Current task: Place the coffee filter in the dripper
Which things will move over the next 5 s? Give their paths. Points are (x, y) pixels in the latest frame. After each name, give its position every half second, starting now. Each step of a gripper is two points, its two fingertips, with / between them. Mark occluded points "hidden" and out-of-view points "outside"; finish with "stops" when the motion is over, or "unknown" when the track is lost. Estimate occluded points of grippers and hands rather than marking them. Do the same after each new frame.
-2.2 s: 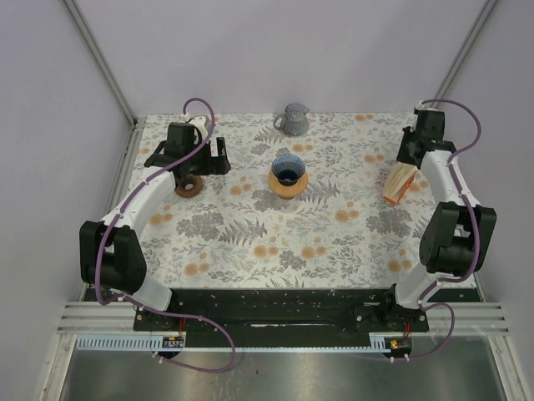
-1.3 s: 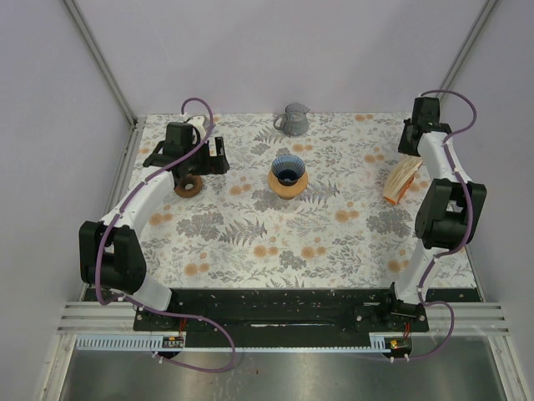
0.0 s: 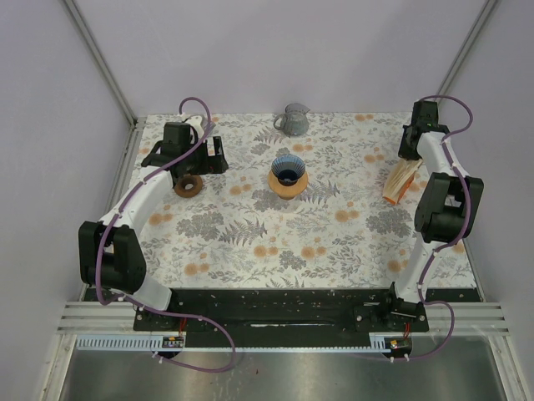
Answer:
white paper coffee filter: (401, 177) (403, 173) (404, 169) (384, 158) (350, 146) hidden hidden hidden hidden hidden hidden
robot's left gripper: (201, 167)/(227, 166) (202, 167)/(227, 166) (204, 167)/(229, 166) (216, 152)/(237, 159) (260, 133)/(281, 161) (283, 132)/(304, 160) (284, 130)/(296, 146) (286, 134)/(297, 148) (288, 134)/(300, 151) (286, 129)/(301, 148) (286, 127)/(301, 145)
robot's right gripper: (408, 158)/(408, 158) (411, 152)/(411, 152) (415, 145)/(415, 145) (380, 128)/(380, 128) (336, 118)/(336, 118) (314, 124)/(314, 124) stops

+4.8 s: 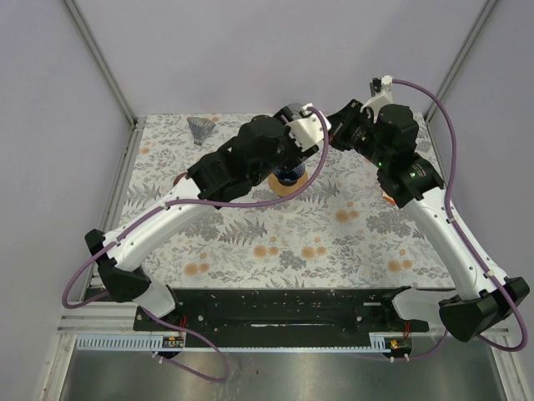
white paper coffee filter: hidden hidden hidden hidden (289, 144) (289, 143) (288, 146) (286, 157) (287, 161) stops
robot's left gripper: (285, 127)/(300, 145) (291, 136)/(295, 141) (283, 140)/(283, 140) (279, 135)/(279, 135) (276, 131)/(276, 131) (268, 128)/(268, 128) (271, 145)/(271, 145) (268, 165)/(268, 165) (270, 167)/(275, 169) (262, 157)/(285, 166) (239, 140)/(264, 144)
robot's right gripper: (311, 123)/(311, 123) (311, 123)/(311, 123) (292, 135)/(306, 138) (293, 142)/(308, 146) (291, 145)/(291, 145) (302, 136)/(302, 136) (305, 150)/(305, 150) (303, 158)/(305, 158) (302, 158)/(309, 158) (299, 156)/(312, 155) (288, 152)/(288, 152)

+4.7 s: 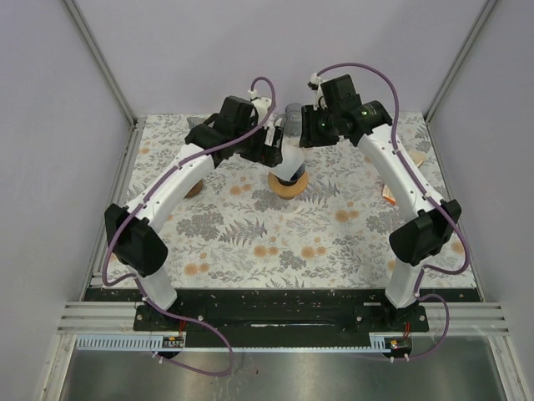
robot's left gripper: (256, 151)/(281, 159) (241, 148)/(266, 150) (251, 170)/(269, 165) (258, 174)/(269, 170) (262, 173)/(268, 171) (263, 172)/(268, 171) (260, 174)/(270, 171) (257, 170)/(272, 166) (239, 154)/(259, 150) (174, 146)/(195, 136) (171, 156)/(192, 147)
robot's right gripper: (301, 145)/(311, 144) (282, 163)/(282, 163) (281, 179)/(281, 179) (281, 184)/(281, 184) (280, 184)/(280, 184) (274, 166)/(275, 166) (279, 159)/(283, 157) (281, 154)/(294, 147) (278, 160)/(293, 149) (245, 202)/(246, 196) (252, 210)/(252, 210)

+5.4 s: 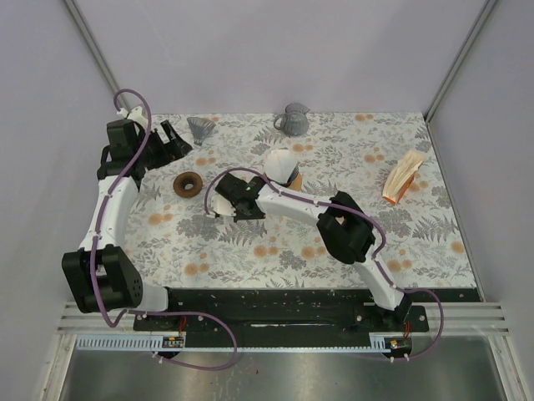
white paper coffee filter: (280, 165) (289, 162) (311, 156) (329, 154) stops
blue dripper with wooden collar: (282, 179) (290, 175) (312, 169) (328, 167) stops
robot's left gripper: (169, 156)/(190, 147) (169, 154)/(189, 145) (170, 155)/(190, 146) (170, 156)/(191, 146) (171, 156)/(192, 147) (172, 156)/(192, 147) (193, 145)/(213, 141) (246, 112)/(265, 119) (278, 103)/(294, 120) (292, 108)/(293, 133) (291, 112)/(289, 135)
robot's right gripper: (261, 209)/(261, 209) (270, 203)/(270, 203) (291, 194)/(291, 194) (308, 186)/(308, 186) (271, 169)/(277, 153) (268, 137)/(282, 119) (267, 121)/(284, 103) (307, 91)/(332, 79) (341, 120)/(369, 110) (348, 133)/(376, 122) (351, 133)/(379, 123)

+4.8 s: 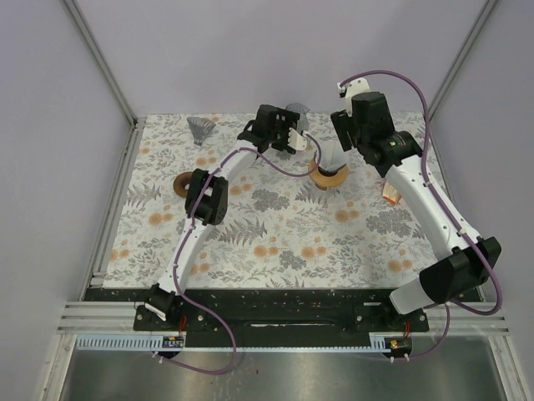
glass pitcher: (293, 120) (293, 120) (293, 120) (293, 120) (293, 120) (293, 120) (292, 123) (290, 132) (282, 139) (268, 153) (256, 176)
robot's left gripper: (291, 114)/(289, 138) (291, 108)/(292, 132) (279, 106)/(286, 130) (270, 92)/(282, 110) (270, 100)/(281, 118) (271, 107)/(279, 123) (275, 109)/(280, 121) (278, 122)/(278, 124) (271, 124)/(272, 126) (251, 135)/(252, 136) (237, 160)/(238, 162)
robot's right gripper: (350, 135)/(378, 124) (352, 134)/(380, 123) (351, 135)/(379, 124) (350, 135)/(378, 125) (350, 136)/(378, 125) (350, 138)/(377, 127) (350, 140)/(376, 128) (350, 140)/(376, 129) (350, 140)/(377, 128) (347, 137)/(374, 126) (336, 140)/(367, 129)

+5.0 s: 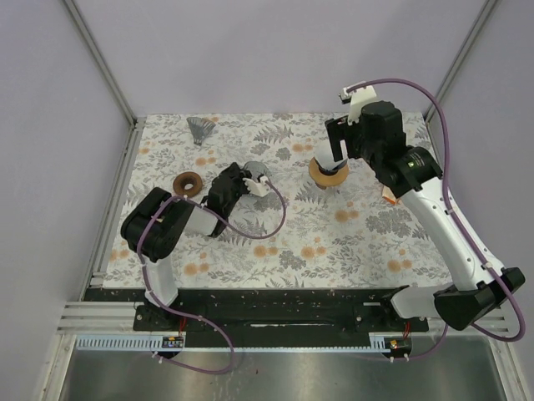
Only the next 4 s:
glass pitcher: (255, 178) (252, 199) stops
dark brown wooden ring: (188, 185) (188, 185) (188, 185) (188, 185) (188, 185) (188, 185) (188, 185) (189, 185) (226, 170)
robot's left gripper: (236, 163)/(237, 165) (231, 182)/(235, 189) (228, 176)/(242, 200) (192, 170)/(217, 185) (166, 177)/(191, 175) (162, 180)/(181, 176) (169, 192)/(186, 188) (176, 188)/(183, 187) (210, 166)/(218, 167)
robot's right gripper: (335, 141)/(365, 130) (324, 153)/(356, 140) (326, 159)/(358, 145) (294, 166)/(321, 150) (293, 179)/(318, 161) stops

